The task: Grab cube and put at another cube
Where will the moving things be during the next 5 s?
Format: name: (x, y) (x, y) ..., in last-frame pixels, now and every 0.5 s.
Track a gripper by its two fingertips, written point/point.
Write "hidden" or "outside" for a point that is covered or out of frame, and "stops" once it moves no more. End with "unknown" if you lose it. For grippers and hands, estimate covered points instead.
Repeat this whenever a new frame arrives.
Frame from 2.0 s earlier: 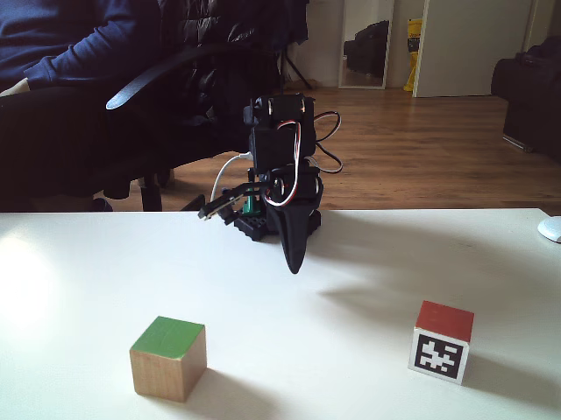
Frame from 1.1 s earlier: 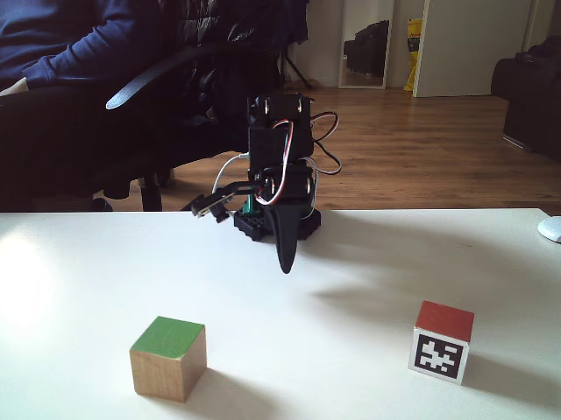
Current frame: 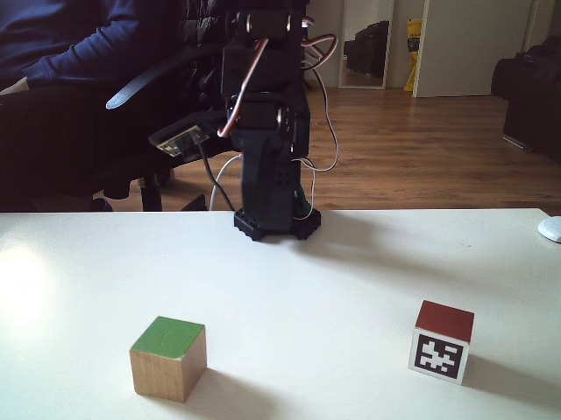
wooden cube with green top: (168, 358) (168, 358) (168, 358) (168, 358) (168, 358) (169, 357) (171, 355) (162, 348) (176, 315) (259, 243) (369, 194)
gripper: (264, 225)/(249, 223) (233, 245)/(207, 257) (217, 252)/(177, 275) (203, 288)/(159, 324) (186, 316)/(138, 359) (181, 335)/(134, 384) (181, 343)/(147, 380) (168, 347)/(137, 378) (177, 320)/(145, 349) (256, 237)/(238, 253) (360, 196)/(366, 206)

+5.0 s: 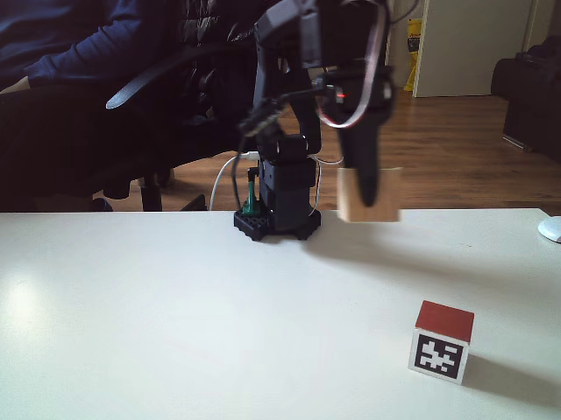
wooden cube with green top: (369, 194) (418, 218) (436, 252) (449, 268) (457, 282) (460, 290) (458, 297) stops
gripper: (360, 196)/(366, 206) (406, 216)/(420, 230) (423, 246)/(438, 266) (436, 259)/(452, 281) (443, 275)/(459, 299) (445, 280)/(461, 306) (444, 282)/(464, 317) (444, 247)/(470, 281) (353, 121)/(361, 89) (287, 237)/(284, 227) (285, 268)/(285, 268)

